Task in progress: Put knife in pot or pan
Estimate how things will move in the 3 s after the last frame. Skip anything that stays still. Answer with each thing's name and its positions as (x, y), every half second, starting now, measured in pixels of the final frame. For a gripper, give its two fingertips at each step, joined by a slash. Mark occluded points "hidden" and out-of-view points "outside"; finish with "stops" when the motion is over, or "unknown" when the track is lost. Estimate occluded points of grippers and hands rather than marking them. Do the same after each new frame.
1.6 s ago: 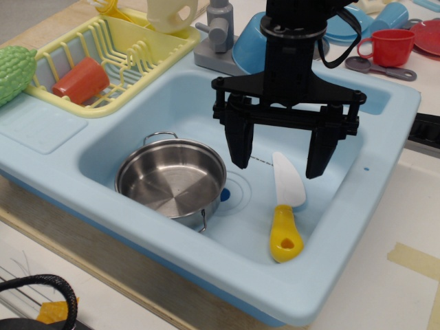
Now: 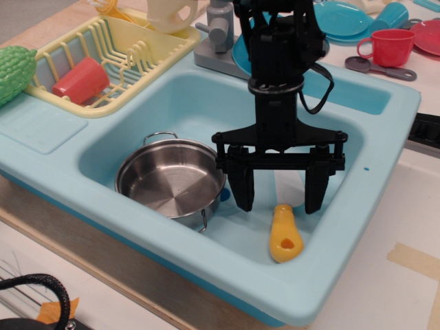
yellow-handled toy knife: (287, 208) (286, 209) (284, 205) (289, 184) (254, 162) (207, 141) (179, 129)
black robot gripper: (246, 210)/(311, 212) (246, 225)/(304, 224) (259, 223)/(297, 222) (271, 200)/(302, 201) (235, 177)/(267, 178) (189, 157)/(220, 157) (162, 144)/(192, 145)

